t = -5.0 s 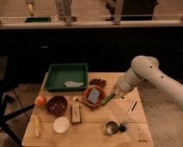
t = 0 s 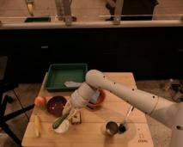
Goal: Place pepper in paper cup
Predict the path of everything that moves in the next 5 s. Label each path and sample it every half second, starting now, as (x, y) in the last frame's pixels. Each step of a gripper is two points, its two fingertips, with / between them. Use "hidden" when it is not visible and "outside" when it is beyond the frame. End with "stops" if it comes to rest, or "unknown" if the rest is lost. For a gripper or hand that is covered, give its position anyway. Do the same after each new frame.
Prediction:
green pepper: (60, 121) (61, 122) (62, 123) (63, 124) (64, 124) (63, 124) (60, 124) (57, 124) (52, 126) (51, 127) (53, 126)
robot's right gripper: (66, 117)/(65, 116) (66, 119)/(65, 118) (67, 120)/(66, 119) (68, 122)/(66, 119) (71, 125)/(66, 117) (68, 121)/(68, 120) (66, 120)/(65, 119) (61, 120)/(60, 119) (57, 122)/(56, 121) (55, 124)/(54, 123) (56, 124)/(55, 122)

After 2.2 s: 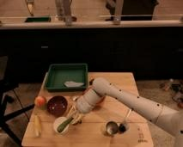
green pepper: (65, 125) (62, 124) (59, 124) (55, 124) (52, 126) (52, 127) (53, 126) (55, 125) stops
robot's right gripper: (71, 124)/(67, 118) (68, 120)/(67, 119) (65, 120)/(64, 119) (59, 121)/(58, 120) (56, 123)/(55, 122) (56, 124)/(55, 123) (57, 123)/(56, 122) (58, 122)/(57, 121) (58, 122)/(58, 121) (59, 124)/(56, 118) (63, 131)/(54, 112)

